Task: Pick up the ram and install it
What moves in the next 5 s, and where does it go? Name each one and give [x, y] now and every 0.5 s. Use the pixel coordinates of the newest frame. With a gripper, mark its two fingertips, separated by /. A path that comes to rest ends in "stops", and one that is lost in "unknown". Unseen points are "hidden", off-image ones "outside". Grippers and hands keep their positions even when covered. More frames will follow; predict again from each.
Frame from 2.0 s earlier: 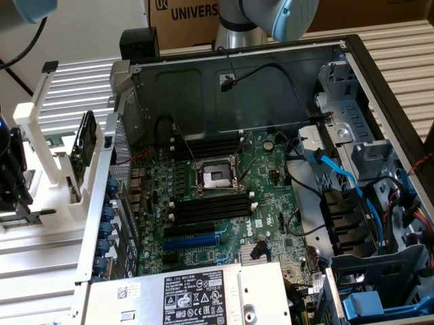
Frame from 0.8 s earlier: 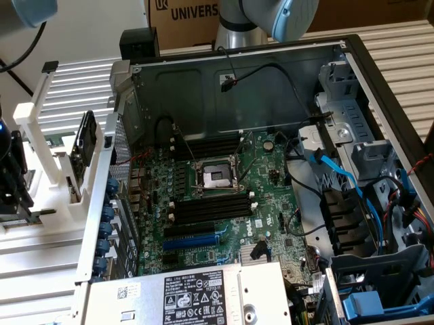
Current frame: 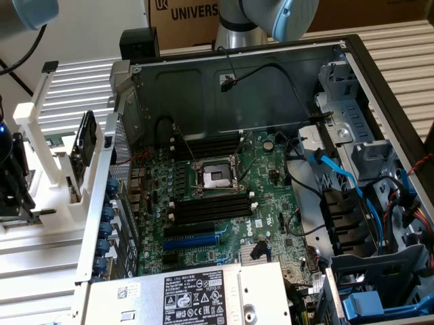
green RAM stick: [15, 219] [15, 219] [15, 219] [15, 219] [15, 219] [15, 219] [15, 218] [15, 218] [15, 218] [14, 215] [12, 210]
black robot gripper: [29, 220]/[30, 207] [30, 221]/[31, 208] [31, 222]/[32, 210] [32, 223]/[33, 211] [32, 223]/[33, 211] [32, 223]/[33, 211] [31, 221]/[33, 213] [31, 219]/[33, 215] [31, 219]/[33, 215] [28, 215]/[30, 211] [24, 209]/[26, 205]

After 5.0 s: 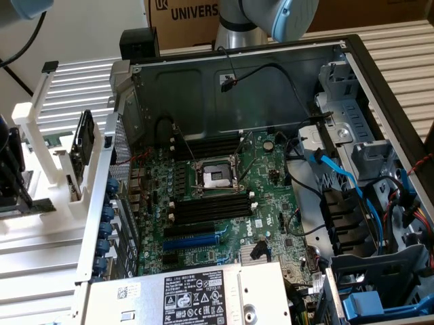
green RAM stick: [12, 210] [7, 202] [3, 194] [2, 187] [0, 179] [0, 171] [0, 162] [0, 151] [0, 139] [0, 133] [7, 123]
black robot gripper: [24, 209]/[26, 205] [18, 200]/[20, 196] [13, 192]/[15, 188] [9, 186]/[11, 181] [5, 179]/[6, 175] outside outside outside outside [10, 129]/[11, 125] [16, 122]/[18, 118]

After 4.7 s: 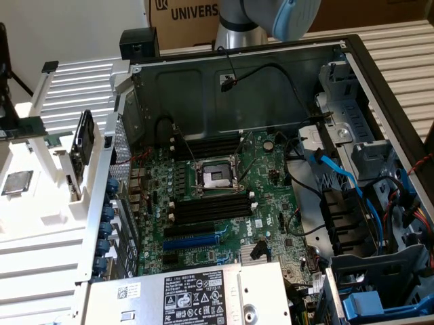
green RAM stick: [0, 131] [11, 119] [22, 107] [33, 94] [46, 87] [61, 83] [74, 81] [80, 81] [92, 80] [109, 78] [125, 76]
black robot gripper: [10, 129]/[11, 125] [21, 117]/[22, 113] [33, 104]/[34, 100] [44, 91]/[45, 87] [59, 84]/[59, 80] [73, 80]/[74, 76] [87, 78]/[87, 74] [93, 78]/[94, 74] [106, 77]/[106, 73] [122, 75]/[123, 71] [139, 73]/[139, 69]

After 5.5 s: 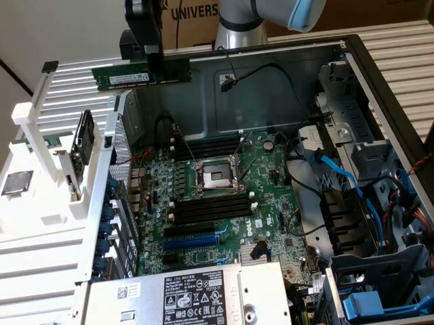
green RAM stick: [142, 74] [158, 73] [177, 71] [190, 77] [199, 87] [201, 101] [203, 114] [204, 122] [205, 127] [205, 131] [206, 135]
black robot gripper: [156, 72]/[156, 68] [173, 70]/[173, 66] [192, 69]/[192, 65] [205, 74]/[205, 70] [215, 85]/[215, 81] [217, 98]/[217, 94] [218, 112]/[218, 108] [219, 120]/[219, 116] [220, 124]/[220, 120] [221, 128]/[221, 124] [222, 133]/[222, 129]

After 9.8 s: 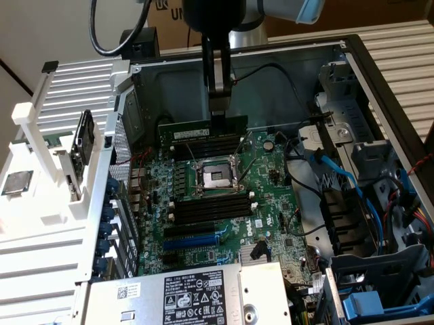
green RAM stick: [203, 131] [204, 130] [204, 131] [205, 134] [205, 134] [205, 134] [205, 135] [206, 137] [206, 142] [206, 147] [207, 150]
black robot gripper: [218, 128]/[218, 124] [219, 127]/[219, 123] [219, 128]/[219, 124] [220, 130]/[220, 126] [220, 131]/[220, 127] [220, 131]/[220, 127] [220, 132]/[220, 128] [220, 135]/[220, 131] [220, 140]/[220, 136] [221, 144]/[221, 140] [221, 147]/[221, 143]

